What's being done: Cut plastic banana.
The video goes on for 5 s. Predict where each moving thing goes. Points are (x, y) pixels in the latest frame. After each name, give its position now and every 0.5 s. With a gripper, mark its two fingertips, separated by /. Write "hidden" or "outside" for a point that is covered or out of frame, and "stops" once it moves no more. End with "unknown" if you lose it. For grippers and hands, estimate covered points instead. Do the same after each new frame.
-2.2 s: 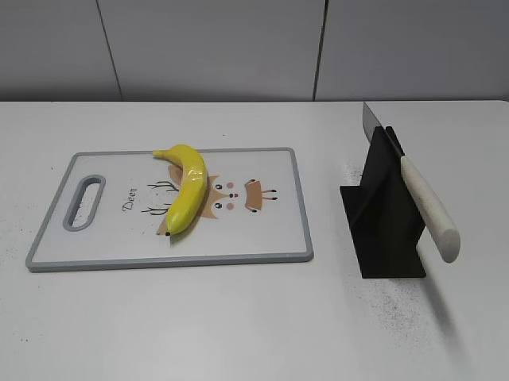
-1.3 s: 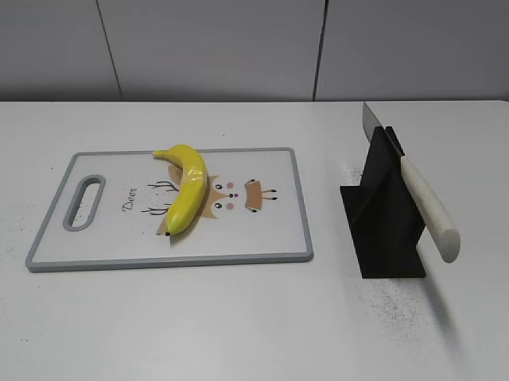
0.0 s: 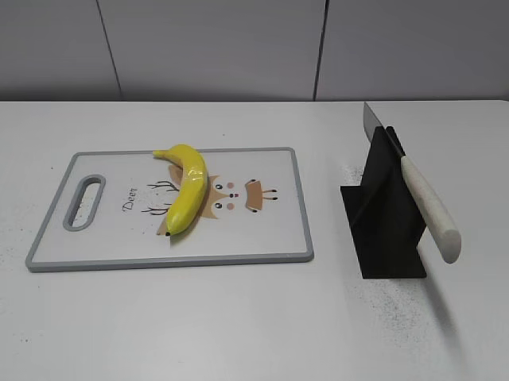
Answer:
white-handled knife: (412, 181) (412, 181) (412, 181) (412, 181) (412, 181) (412, 181) (415, 177) (427, 158) (433, 128) (429, 88) (422, 44)
robot's right gripper: outside outside (479, 200)/outside (434, 215)/(494, 210) (402, 250)/(459, 242) (408, 264)/(454, 258) (430, 253)/(447, 251) (444, 229)/(462, 227) (454, 208)/(472, 206) (455, 170)/(474, 168) (450, 113)/(467, 109)

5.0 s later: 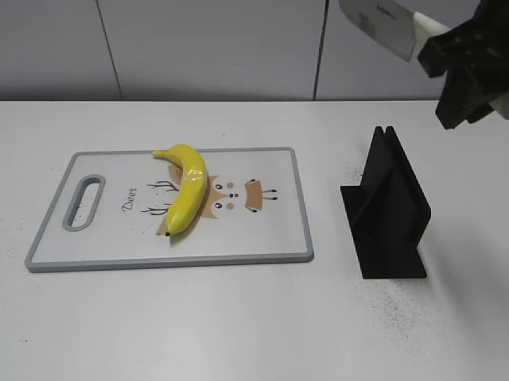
white-handled knife: (422, 44) (387, 35) (347, 40) (293, 88) (253, 104) (238, 92) (223, 81) (215, 96) (218, 140) (220, 163) (217, 160)
robot's left gripper: outside outside outside outside (92, 47)/(94, 105) (128, 59)/(128, 104) (143, 77)/(143, 79) (152, 97)/(152, 97) (172, 167)/(172, 167) (176, 180)/(176, 181) (172, 178)/(172, 178)
robot's right gripper: (450, 113)/(467, 109) (447, 82)/(459, 72) (430, 103)/(436, 91) (400, 130)/(398, 117) (357, 135)/(355, 124) (321, 127)/(319, 116) (311, 114)/(309, 103) (303, 120)/(301, 110) (295, 178)/(293, 170) (294, 190)/(293, 182) (290, 179)/(289, 171)

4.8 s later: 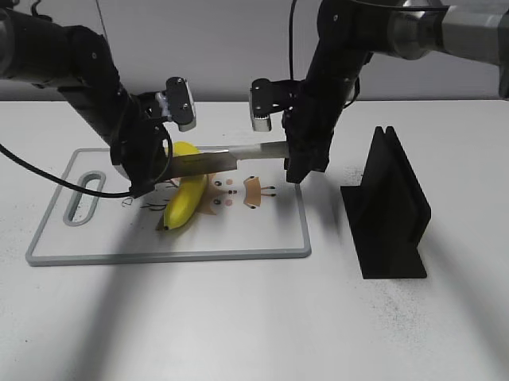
white-handled knife: (219, 160) (210, 138) (203, 103) (212, 95) (219, 87) (228, 78) (243, 48) (269, 16) (300, 4) (360, 3) (409, 28)
robot's left gripper: (174, 182)/(174, 183) (163, 162)/(163, 162) (154, 107)/(154, 107) (155, 94)/(157, 106) (142, 28)/(153, 80) outside/(118, 34) outside/(30, 65) outside outside outside outside
robot's right gripper: (292, 182)/(290, 174) (288, 165)/(286, 156) (291, 115)/(290, 105) (293, 114)/(292, 104) (295, 115)/(295, 105) (294, 115)/(296, 106) (293, 98)/(301, 92) (297, 63)/(309, 62) (302, 53)/(316, 54) (360, 33)/(377, 33) (421, 96)/(440, 95)

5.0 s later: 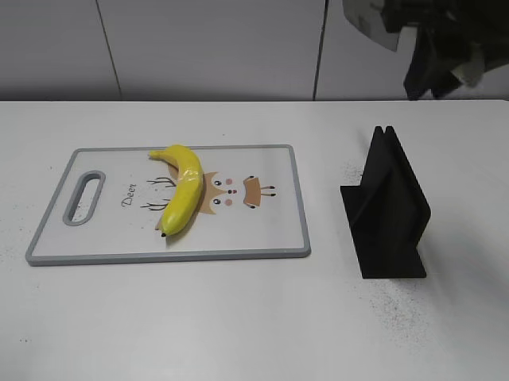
white-handled knife: (406, 24) (442, 81) (444, 120) (443, 146) (434, 164) (426, 183) (422, 196) (420, 203) stops
robot's right gripper: (416, 91)/(435, 90) (456, 146)/(476, 146) (458, 194)/(478, 195) (450, 212)/(469, 212) (436, 221)/(455, 222) (429, 246)/(447, 247) (427, 254)/(445, 256) (397, 254)/(462, 263) (430, 123)/(499, 122) (507, 123)/outside outside

